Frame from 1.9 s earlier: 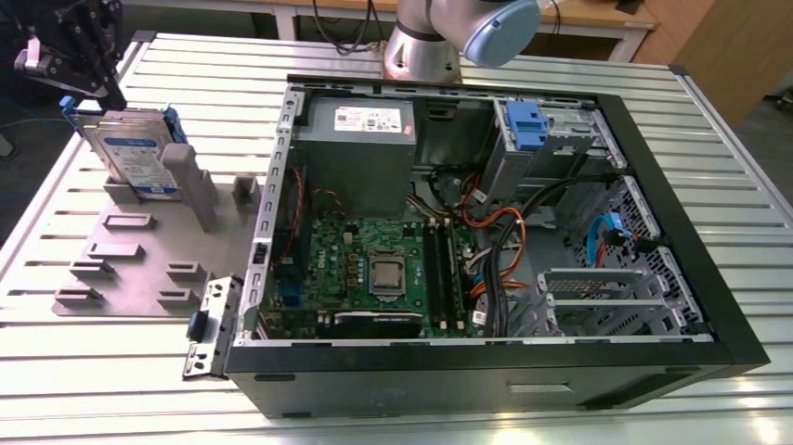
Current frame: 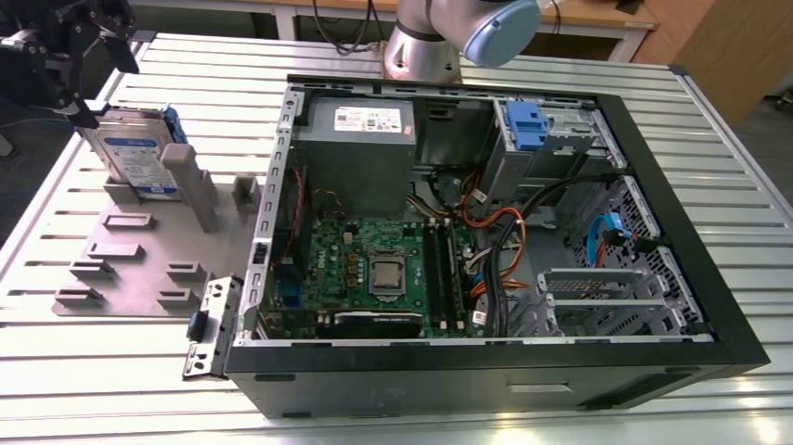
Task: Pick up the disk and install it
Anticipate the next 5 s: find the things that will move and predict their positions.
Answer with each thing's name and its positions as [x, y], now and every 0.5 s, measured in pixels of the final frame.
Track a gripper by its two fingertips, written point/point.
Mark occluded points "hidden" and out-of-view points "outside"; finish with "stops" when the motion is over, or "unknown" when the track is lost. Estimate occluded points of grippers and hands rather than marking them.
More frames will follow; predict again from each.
gripper: [132, 83]/[94, 133] [132, 83]/[94, 133] [132, 83]/[94, 133] [132, 83]/[94, 133] [133, 86]/[97, 137] [136, 93]/[101, 143] [136, 93]/[101, 144] [139, 97]/[104, 148] [139, 99]/[105, 149] [139, 99]/[105, 149] [139, 106]/[110, 148]

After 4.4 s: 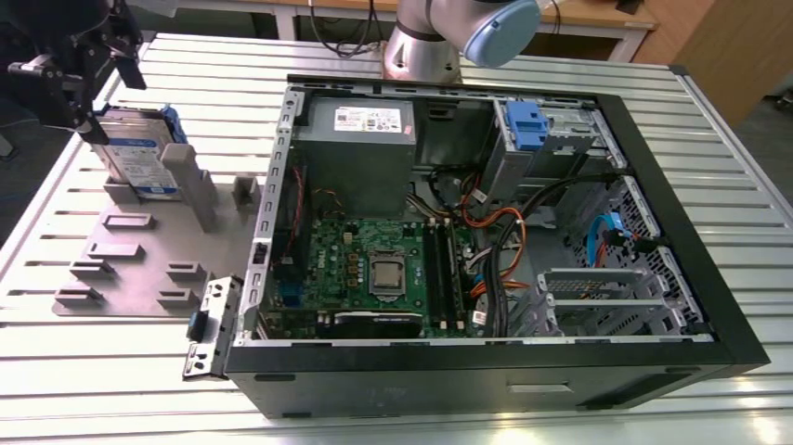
gripper: [139, 99]/[105, 149] [139, 104]/[108, 149] [137, 112]/[115, 146] [137, 115]/[116, 145] [136, 118]/[118, 143] [136, 118]/[118, 143] [137, 120]/[120, 146] [137, 120]/[120, 146] [146, 137]/[130, 162] stops

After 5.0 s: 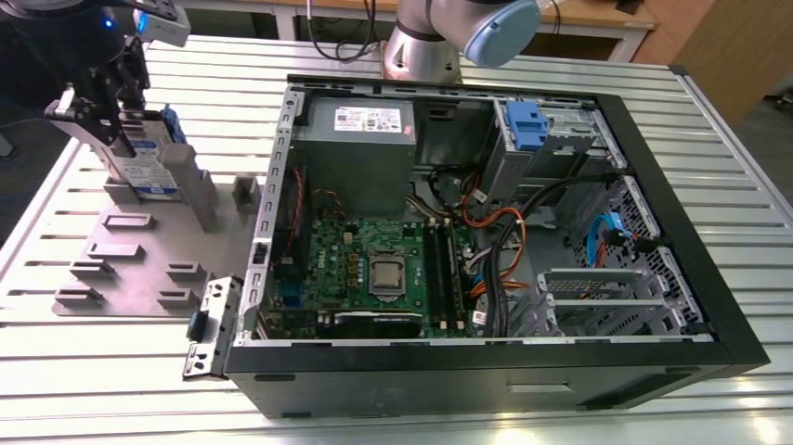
gripper: [146, 138]/[131, 163] [146, 137]/[130, 162] [142, 129]/[126, 155] [142, 127]/[126, 153] [144, 125]/[128, 150] stops

